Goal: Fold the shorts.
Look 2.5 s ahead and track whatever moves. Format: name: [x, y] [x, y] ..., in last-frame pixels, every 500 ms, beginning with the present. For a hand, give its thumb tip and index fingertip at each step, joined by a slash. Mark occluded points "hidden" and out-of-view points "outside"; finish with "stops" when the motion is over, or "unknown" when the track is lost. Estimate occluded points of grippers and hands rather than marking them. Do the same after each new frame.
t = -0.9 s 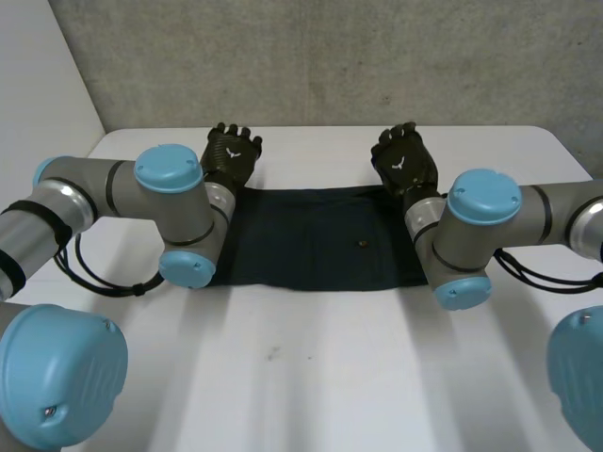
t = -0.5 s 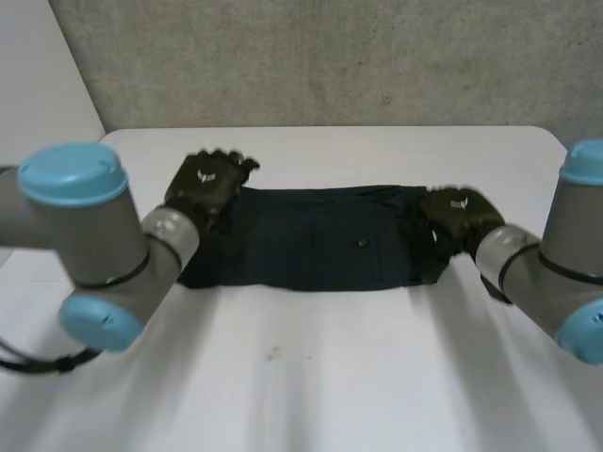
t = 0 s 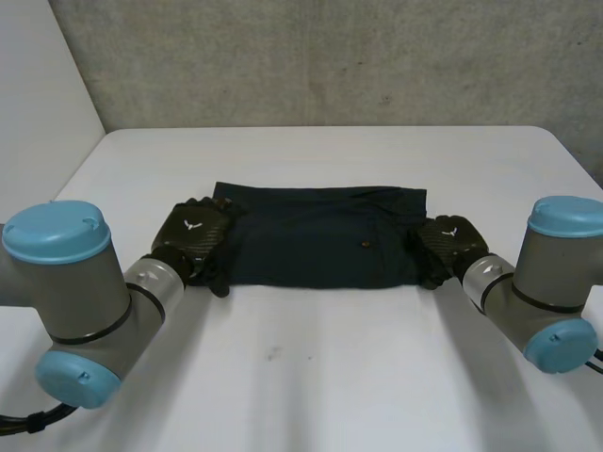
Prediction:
dark shorts: [315, 236] [348, 247] [342, 255] [304, 259] [306, 262] [307, 265]
left robot hand: [222, 292]/[239, 209] [216, 282]/[236, 196] [207, 272]/[227, 183] [209, 266]/[228, 186] [236, 269]/[252, 209] [262, 271]/[277, 233]
right robot hand: [429, 284]/[413, 234] [483, 263]/[462, 215] [425, 271]/[387, 222] [300, 296]/[248, 247] [331, 280]/[292, 240] [363, 263]/[336, 233]

